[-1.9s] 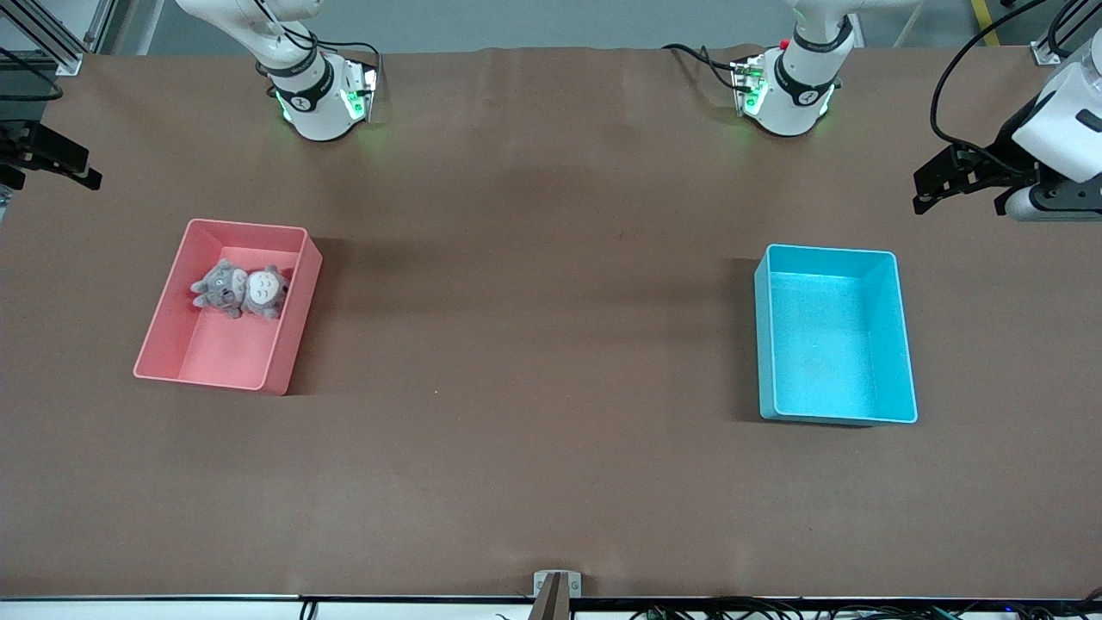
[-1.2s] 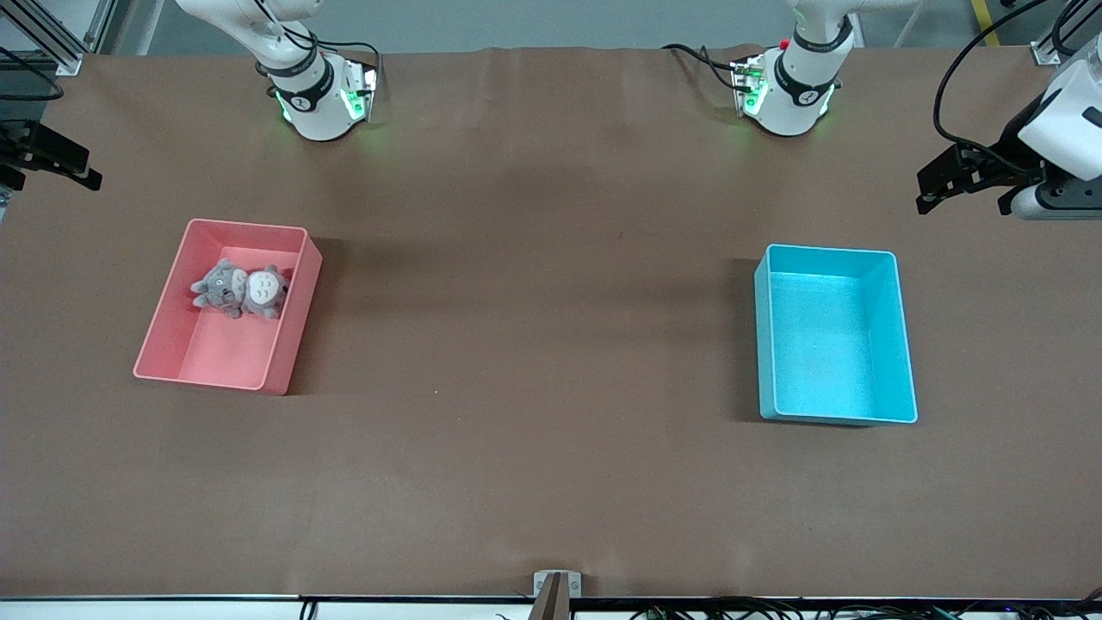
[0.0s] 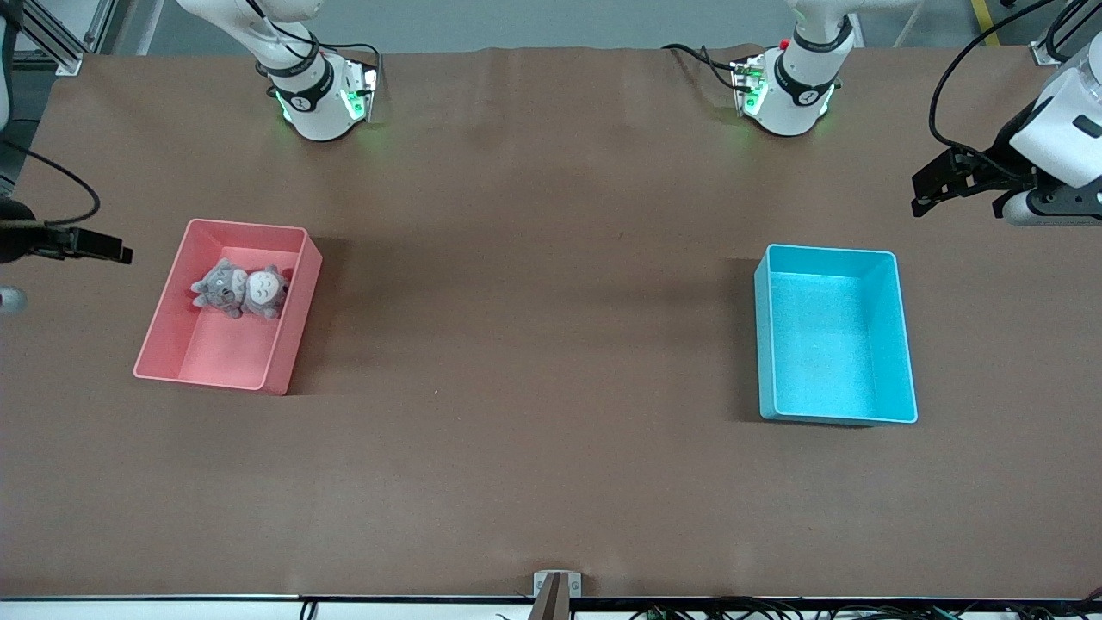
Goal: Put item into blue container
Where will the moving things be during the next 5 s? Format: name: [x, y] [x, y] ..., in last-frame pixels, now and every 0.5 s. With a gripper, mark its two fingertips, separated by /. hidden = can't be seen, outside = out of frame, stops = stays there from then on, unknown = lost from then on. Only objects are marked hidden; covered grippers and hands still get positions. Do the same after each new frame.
gray plush animal: [219, 288] [219, 288] [219, 288] [219, 288] [220, 288] [206, 283] [235, 278] [369, 294] [448, 310] [474, 321] [501, 332]
robot's left gripper: [917, 212]/[992, 212] [916, 212]/[991, 212] [916, 212]/[990, 212] [916, 212]/[990, 212] [915, 212]/[990, 212] [915, 212]/[990, 212] [915, 212]/[990, 212] [914, 212]/[989, 212] [911, 212]/[985, 213] [901, 223]/[972, 224] [857, 250]/[921, 250]
robot's right gripper: [69, 255]/[130, 258] [139, 289]/[190, 294] [179, 281]/[223, 290] [195, 279]/[234, 288] [210, 280]/[238, 288] [210, 278]/[220, 281] [215, 267]/[225, 272] [371, 290]/[378, 297] [491, 311]/[496, 318] [515, 325]/[519, 333] [505, 322]/[522, 349]

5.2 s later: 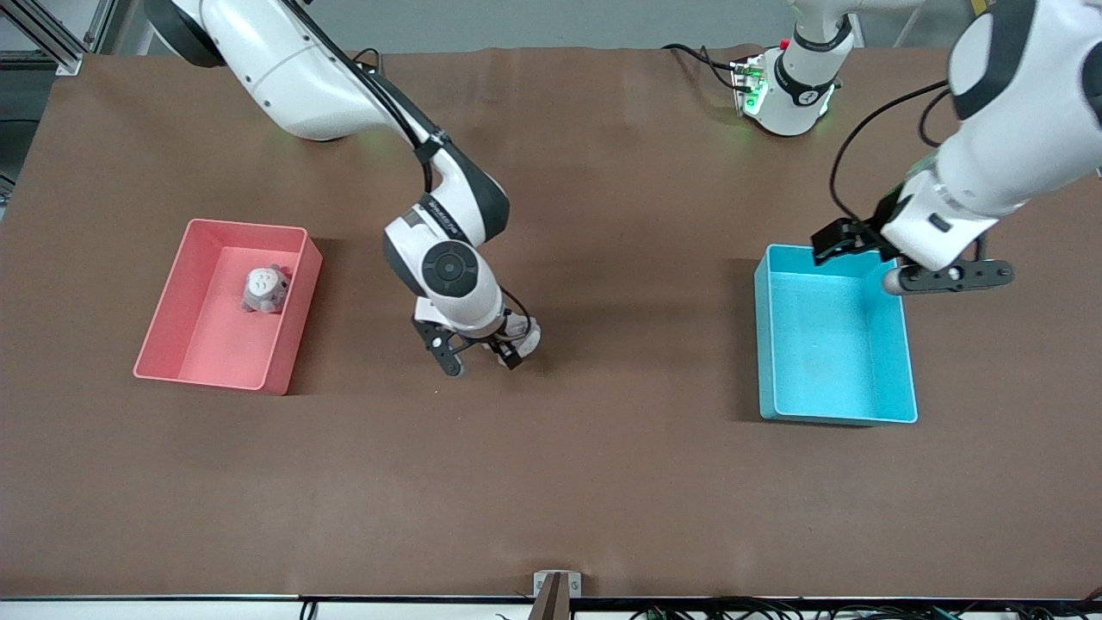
gray plush animal: [513, 338] [513, 338] [513, 338] [513, 338] [513, 338] [526, 343] [547, 352] [570, 360] [702, 350] [833, 341] [833, 355]
gray plush animal: [263, 291] [263, 291] [263, 291] [263, 291] [263, 291] [276, 290] [295, 288] [316, 286] [418, 306] [520, 325] [522, 339]
robot's left gripper: [817, 261]/[878, 257] [722, 282]/[775, 272] [604, 317]/[645, 291] [537, 342]/[563, 305] [516, 345]/[527, 305] [507, 357]/[517, 318] [510, 354]/[518, 332] [556, 364]/[562, 352] [690, 346]/[700, 335] [826, 345]/[838, 336] [828, 357]/[860, 333]
robot's right gripper: [480, 320]/[506, 356] [348, 320]/[391, 350] [203, 304]/[253, 317] [213, 298]/[256, 302] [241, 289]/[281, 293] [255, 291]/[274, 293] [197, 280]/[212, 283] [304, 287]/[316, 293] [436, 318]/[445, 328] [514, 321]/[521, 331] [508, 320]/[527, 346]

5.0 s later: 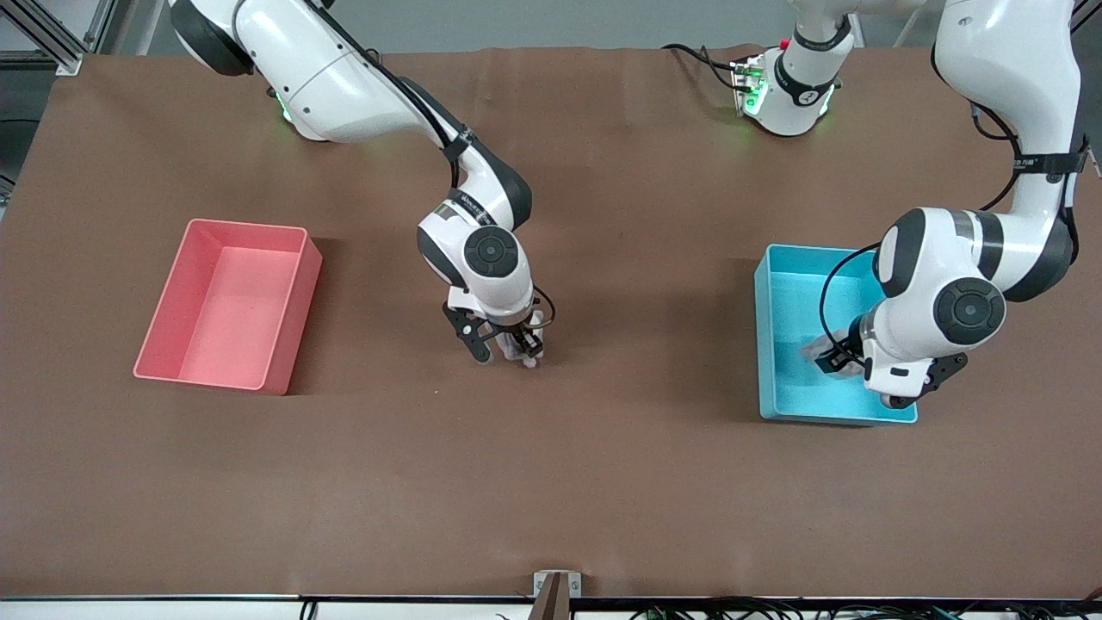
gray plush animal: [833, 355] [857, 373] stops
gray plush animal: [522, 339] [512, 337] [510, 336] [509, 336] [507, 337] [504, 342] [503, 347] [505, 349] [536, 361] [632, 368] [738, 358]
robot's left gripper: [827, 358]/[861, 333] [789, 354]/[830, 325] [665, 346]/[698, 307] [551, 364]/[570, 322] [508, 360]/[518, 318] [511, 361]/[515, 320] [504, 361]/[508, 321] [500, 352]/[502, 332] [529, 368]/[533, 354] [628, 374]/[636, 360] [739, 364]/[751, 355]
robot's right gripper: [508, 320]/[527, 347] [447, 327]/[482, 362] [301, 339]/[353, 358] [180, 316]/[238, 322] [110, 290]/[172, 294] [97, 271]/[163, 275] [83, 264]/[149, 269] [57, 258]/[126, 264] [56, 247]/[125, 253] [64, 241]/[131, 247] [56, 221]/[124, 227]

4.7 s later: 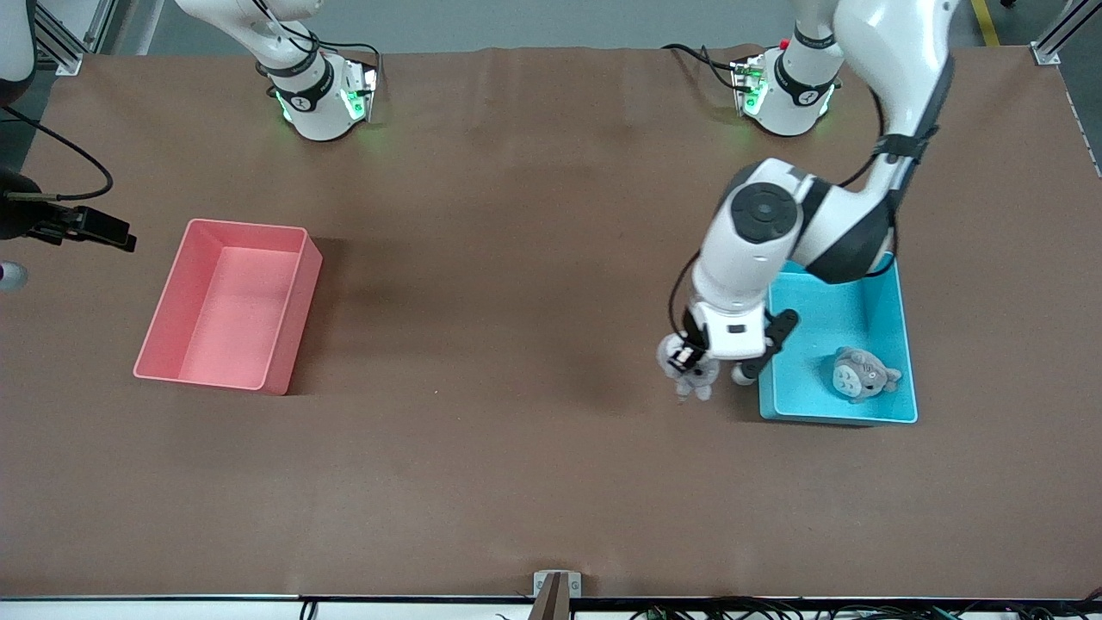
gray plush animal: [689, 367] [777, 351] [821, 331] [800, 305] [794, 294] stops
robot's left gripper: [686, 370]/[695, 359] [777, 353]/[790, 346] [818, 340]/[844, 330] [803, 337]/[851, 321] [821, 340]/[871, 324] [870, 344]/[926, 322] [886, 320]/[949, 302] [915, 277]/[990, 265] [928, 232]/[1010, 225] [963, 223]/[1045, 219] [965, 193]/[1044, 190]
robot's right gripper: [64, 237]/[131, 244] [50, 203]/[119, 209] [51, 187]/[120, 191] [28, 165]/[100, 169] [34, 163]/[106, 166] stops

